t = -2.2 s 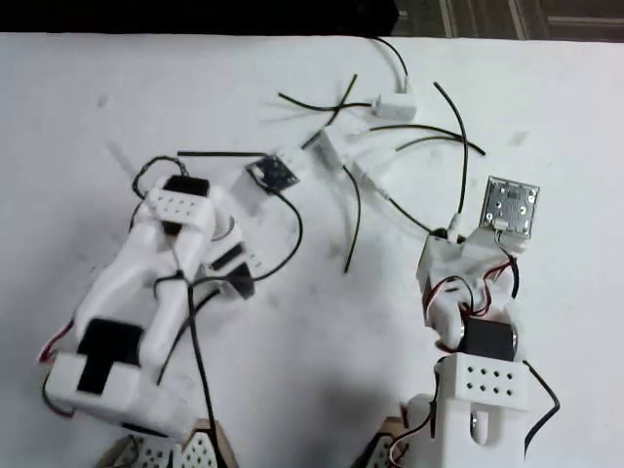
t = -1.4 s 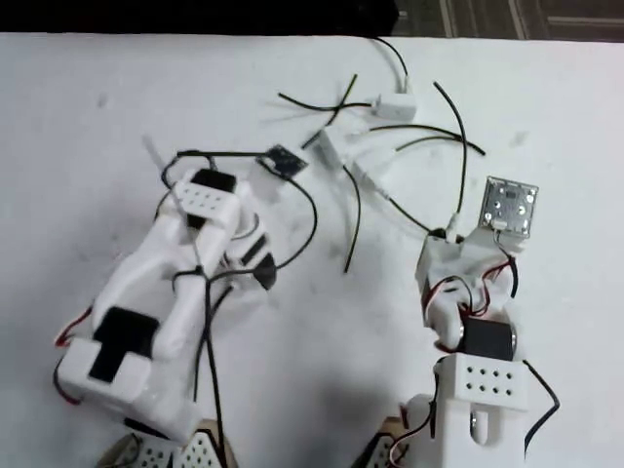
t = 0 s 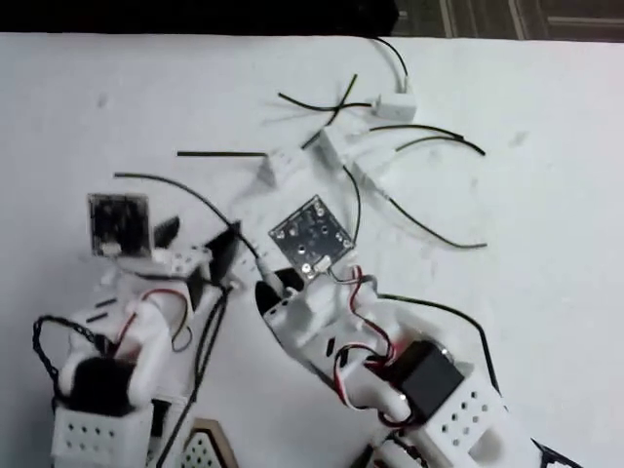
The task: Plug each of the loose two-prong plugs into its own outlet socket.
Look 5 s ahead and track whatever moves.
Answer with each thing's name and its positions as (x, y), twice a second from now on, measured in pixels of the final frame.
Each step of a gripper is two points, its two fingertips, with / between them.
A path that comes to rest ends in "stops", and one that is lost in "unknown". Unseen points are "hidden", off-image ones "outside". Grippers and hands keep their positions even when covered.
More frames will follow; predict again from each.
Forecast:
white outlet socket with black cord: (251, 263) (252, 262) (253, 262) (254, 265) (254, 267) (253, 268) (253, 268) (253, 268) (257, 271) (262, 267) (285, 246)
left gripper: (177, 216)/(239, 221) (195, 232)/(267, 249) (178, 240)/(247, 254) (135, 237)/(189, 235) (135, 234)/(185, 231) stops
right gripper: (260, 283)/(282, 271) (268, 282)/(287, 270) (269, 277)/(285, 264) (262, 268)/(278, 255) (262, 265)/(279, 252) (263, 263)/(280, 251) (267, 264)/(284, 251) (271, 264)/(288, 252) (273, 267)/(291, 255) (275, 263)/(293, 251) (296, 245)/(314, 235)

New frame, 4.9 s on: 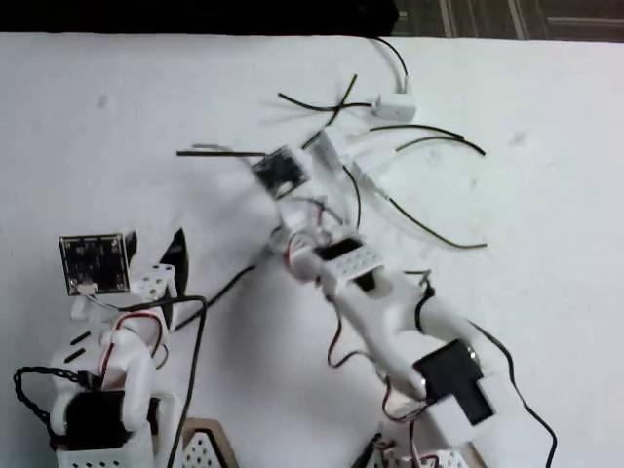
white outlet socket with black cord: (280, 248) (306, 240) (305, 257) (305, 268) (308, 274) (311, 280) (316, 284) (322, 288) stops
white plug with black cord: hidden hidden hidden (332, 266) (337, 272) (343, 280) (345, 291) (348, 302) stops
left gripper: (135, 231)/(181, 228) (135, 232)/(191, 230) (146, 230)/(202, 230) (147, 224)/(165, 222) (176, 248)/(185, 247) (206, 273)/(216, 274) (208, 272)/(219, 273) (209, 271)/(221, 272) (204, 284)/(216, 286) (198, 307)/(209, 310) (196, 316)/(208, 320)
right gripper: (293, 246)/(310, 235) (310, 243)/(329, 233) (290, 250)/(303, 236) (337, 248)/(350, 241) (361, 261)/(373, 258) (378, 271)/(391, 269) (412, 245)/(428, 243) (447, 219)/(465, 218) (435, 247)/(449, 248) (416, 303)/(427, 304) (414, 323)/(425, 323)

